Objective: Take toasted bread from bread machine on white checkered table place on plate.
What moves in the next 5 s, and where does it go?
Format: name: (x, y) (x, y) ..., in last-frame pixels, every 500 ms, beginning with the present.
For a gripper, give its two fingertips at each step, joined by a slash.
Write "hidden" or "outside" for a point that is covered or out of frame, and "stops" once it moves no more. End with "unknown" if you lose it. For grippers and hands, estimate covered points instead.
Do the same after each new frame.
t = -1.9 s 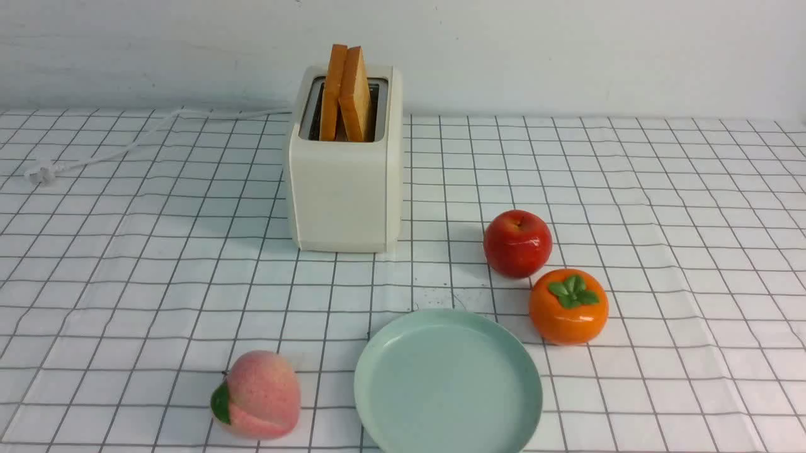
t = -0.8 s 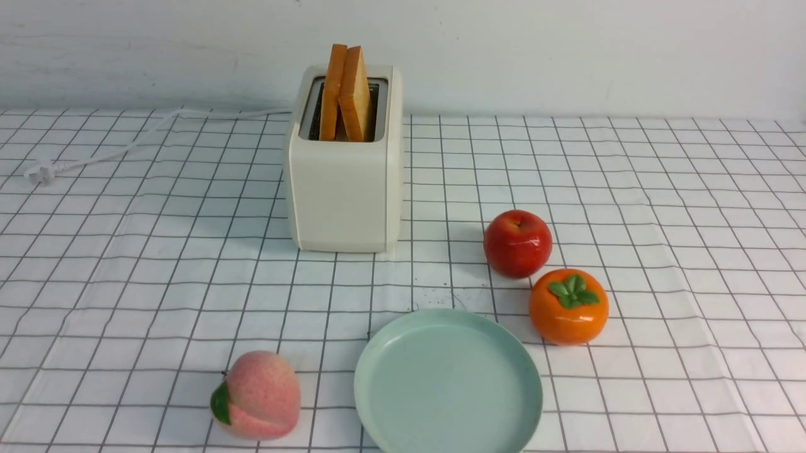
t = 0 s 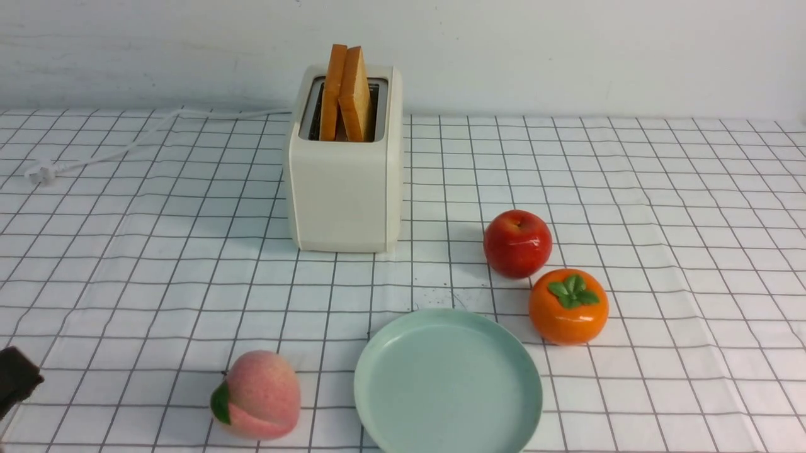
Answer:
robot's left gripper: (13, 370)/(14, 370) (140, 277)/(140, 277) (175, 215)/(175, 215) (191, 213)/(191, 213) (245, 176)/(245, 176) (246, 172)/(246, 172) (271, 126)/(294, 128) (295, 125)/(322, 131) (299, 102)/(333, 109) (302, 96)/(336, 104) (306, 98)/(339, 105)

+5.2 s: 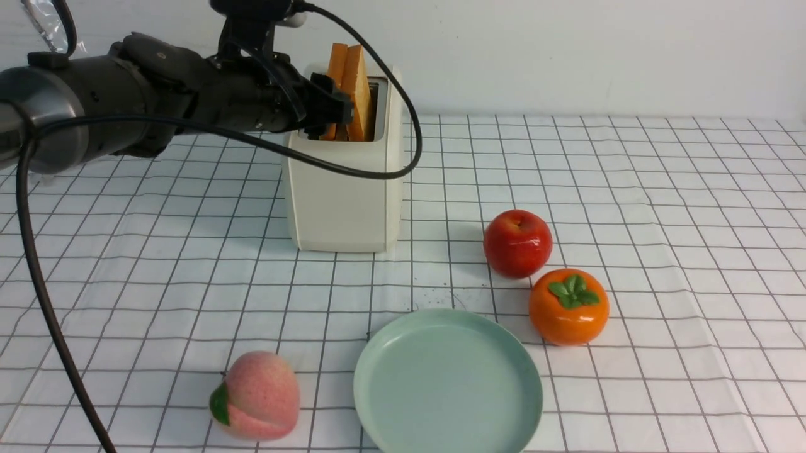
toasted bread slice: (332, 99) (324, 98) (325, 88) (326, 44) (360, 67) (407, 333) (460, 366) (456, 374) (434, 382) stops
robot's left gripper: (316, 96)/(348, 102) (306, 85)/(335, 89) (317, 70)/(321, 71) (300, 1)/(305, 1) outside (369, 273)/(373, 272) (428, 313)/(432, 311) (416, 327)/(433, 321) (389, 289)/(429, 281) (363, 223)/(363, 223) (128, 128)/(128, 128)
robot's right gripper: outside outside outside outside outside outside outside outside outside outside (617, 254)/(626, 251)

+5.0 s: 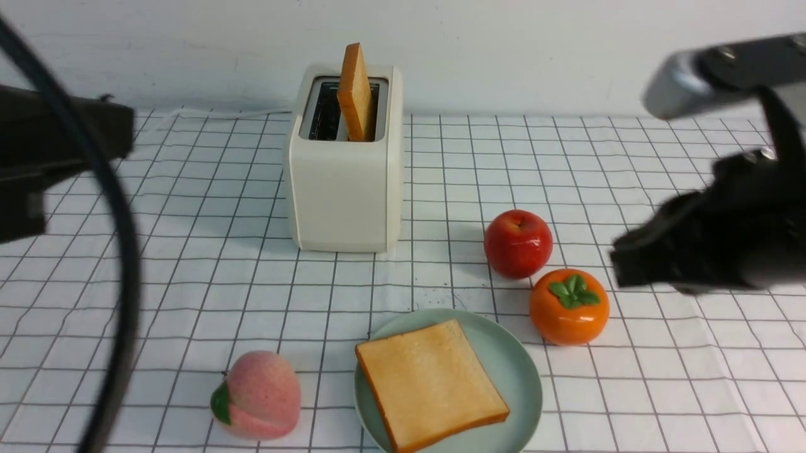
toasted bread slice: (355, 99) (356, 99) (358, 99) (360, 92) (362, 80) (396, 119) (452, 191) (461, 287) (422, 366) (425, 371) (440, 385)
robot's left gripper: (128, 128)/(128, 128) outside outside (1, 51)/(1, 51) (1, 51)/(1, 51) (1, 51)/(1, 51) (41, 196)/(41, 196) (82, 438)/(82, 438) outside stops
robot's right gripper: (617, 254)/(626, 251) (400, 126)/(431, 121) (329, 86)/(376, 81) (340, 98)/(370, 93) (354, 90)/(364, 88) outside (407, 71)/(419, 66) (521, 268)/(532, 263) (420, 318)/(430, 317) (441, 326)/(449, 328) (472, 308)/(507, 314)

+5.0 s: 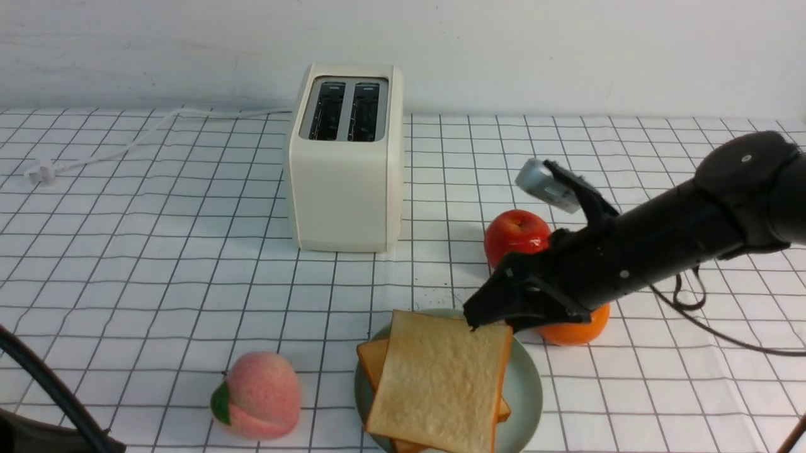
robot's left gripper: outside (96, 385)/(96, 385) outside outside outside outside outside outside outside outside outside
robot's right gripper: (465, 316)/(499, 323) (670, 222)/(681, 220) outside outside outside outside stops

